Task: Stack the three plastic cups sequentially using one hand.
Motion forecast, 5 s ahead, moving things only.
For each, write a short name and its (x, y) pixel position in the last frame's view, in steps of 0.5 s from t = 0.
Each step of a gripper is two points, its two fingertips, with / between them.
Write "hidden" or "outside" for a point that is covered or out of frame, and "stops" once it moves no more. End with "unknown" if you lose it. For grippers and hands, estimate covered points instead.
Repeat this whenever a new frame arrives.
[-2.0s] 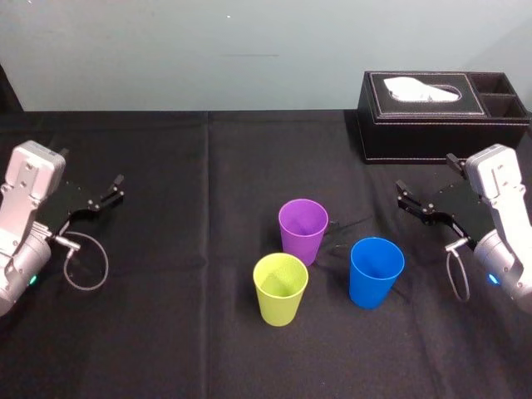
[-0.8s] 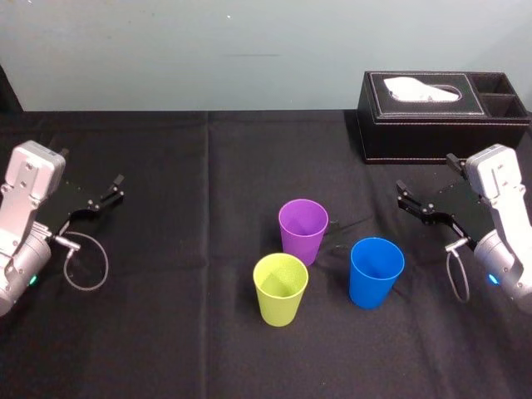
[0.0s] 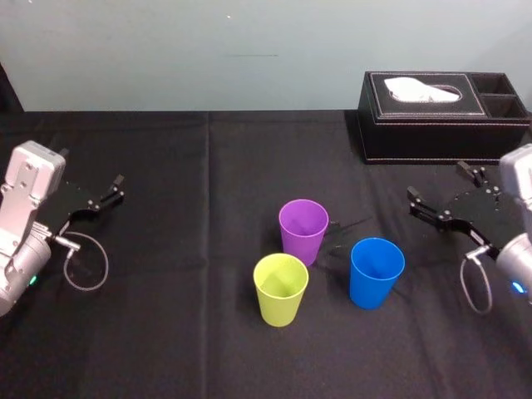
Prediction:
blue plastic cup: (375, 272) (375, 272) (375, 272) (375, 272) (375, 272) (373, 270) (369, 268) (366, 266) (365, 263) (363, 265) (362, 266)
robot's right gripper: (411, 190)/(457, 167) (426, 211)/(468, 184) (427, 253)/(462, 218) (412, 285)/(441, 244) (392, 306)/(419, 264) (379, 311)/(405, 270) (361, 303)/(388, 264) (352, 292)/(380, 253) (344, 287)/(372, 248) (345, 285)/(371, 249) (347, 281)/(368, 252)

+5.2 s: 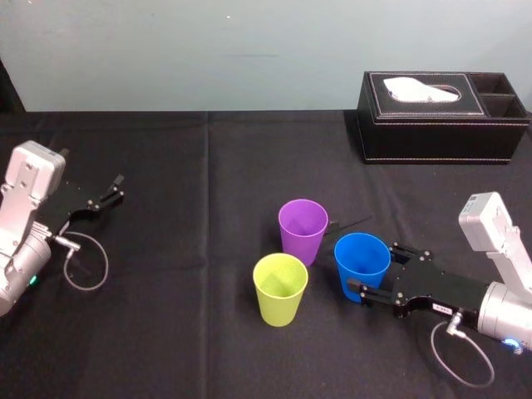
blue plastic cup: (362, 266) (373, 248) (384, 206) (354, 180) (325, 182) (311, 189) (306, 196) (303, 203) (303, 212) (303, 226) (303, 226)
robot's right gripper: (348, 281)/(368, 253) (359, 265)/(381, 238) (370, 217)/(395, 191) (335, 192)/(359, 167) (306, 195)/(330, 169) (295, 202)/(318, 175) (291, 210)/(313, 184) (289, 216)/(311, 190) (287, 218)/(315, 185) (286, 219)/(317, 184) (304, 225)/(333, 185)

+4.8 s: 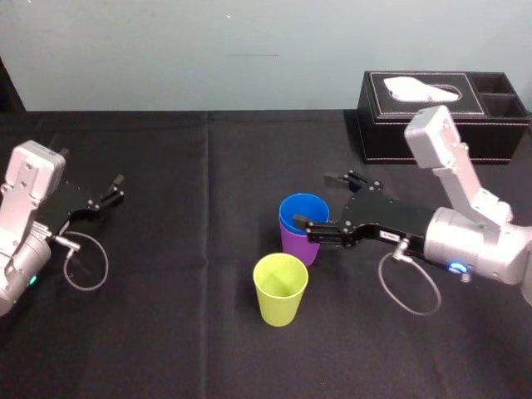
lime green plastic cup: (280, 288) (280, 288) (280, 288) (280, 288) (280, 288) (280, 288) (280, 288) (280, 288) (281, 286) (281, 286) (284, 277)
robot's right gripper: (293, 218)/(324, 181) (326, 255)/(348, 210) (331, 303)/(348, 253) (315, 320)/(333, 270) (297, 323)/(314, 275) (281, 319)/(298, 272) (267, 313)/(286, 268) (265, 309)/(283, 266) (267, 304)/(281, 271) (267, 304)/(281, 271) (267, 300)/(280, 267)

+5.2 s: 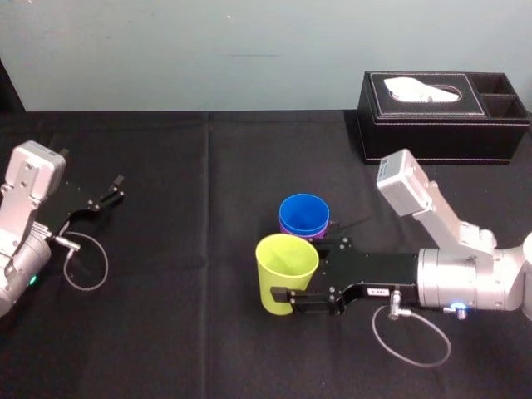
lime green plastic cup: (285, 273) (298, 231) (308, 201) (312, 190) (313, 189) (310, 200) (306, 211) (303, 219) stops
robot's right gripper: (271, 292)/(283, 257) (282, 248)/(296, 213) (291, 218)/(307, 186) (294, 206)/(311, 176) (298, 203)/(315, 175) (296, 210)/(313, 183) (296, 211)/(313, 182) (294, 216)/(317, 178) (294, 216)/(317, 178) (313, 198)/(339, 162) (365, 175)/(397, 147)

